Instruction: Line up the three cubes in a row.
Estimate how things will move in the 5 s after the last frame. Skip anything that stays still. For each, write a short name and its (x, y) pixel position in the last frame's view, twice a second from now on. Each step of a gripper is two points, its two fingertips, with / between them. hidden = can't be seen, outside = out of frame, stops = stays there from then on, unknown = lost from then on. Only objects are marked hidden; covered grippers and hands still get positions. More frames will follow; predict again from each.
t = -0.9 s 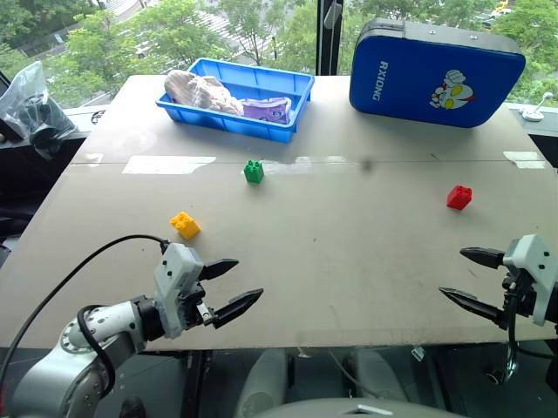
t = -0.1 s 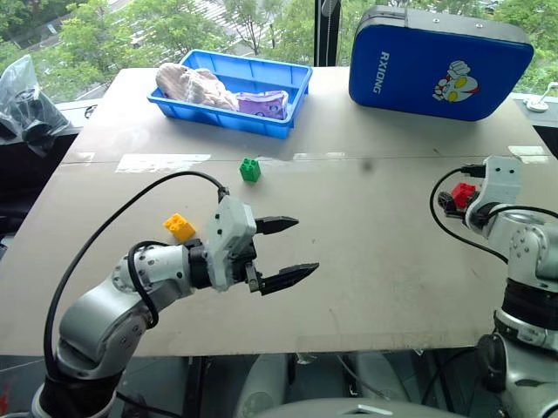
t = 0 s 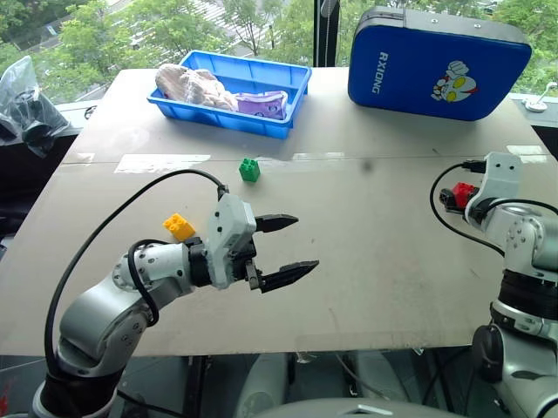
red toy brick: (464, 195) (415, 201) (367, 207) (345, 222) (344, 229) (345, 231) stops
green toy brick: (250, 170) (248, 170) (245, 171) (245, 171) (245, 171) (247, 170) (249, 170) (252, 169) (254, 169) (273, 209) (286, 230)
left gripper: (299, 219)/(320, 261) (282, 233)/(302, 274) (265, 246)/(284, 286) (253, 248)/(272, 291) (249, 245)/(270, 289) (245, 217)/(267, 248) (240, 182)/(264, 199) (244, 161)/(265, 167) (253, 161)/(269, 168) (282, 204)/(288, 218) (300, 226)/(301, 243)
right gripper: (471, 188)/(445, 190) (419, 192)/(402, 204) (367, 195)/(359, 218) (344, 209)/(341, 233) (341, 216)/(341, 240) (360, 203)/(353, 232) (383, 184)/(368, 220) (405, 177)/(383, 219) (418, 183)/(394, 225) (415, 212)/(395, 258) (412, 224)/(395, 273)

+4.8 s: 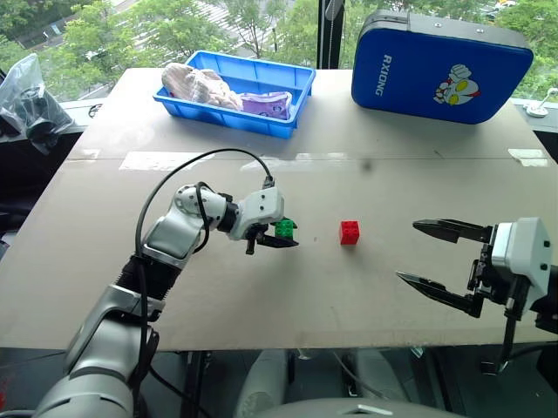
yellow toy brick: hidden hidden hidden (184, 224) (184, 224) (184, 224) (182, 224) (205, 228) (226, 236) (223, 240) (223, 240)
left gripper: (298, 226)/(299, 244) (303, 226)/(304, 243) (304, 227)/(305, 244) (296, 223)/(297, 248) (245, 212)/(257, 241) (166, 205)/(194, 223) (178, 210)/(197, 226) (206, 216)/(217, 234) (230, 223)/(236, 245) (228, 227)/(232, 251) (229, 227)/(232, 253)
right gripper: (412, 224)/(395, 273) (412, 225)/(396, 273) (412, 227)/(396, 274) (413, 227)/(397, 274) (408, 224)/(394, 271) (396, 223)/(386, 271) (399, 224)/(388, 273) (401, 225)/(389, 273) stops

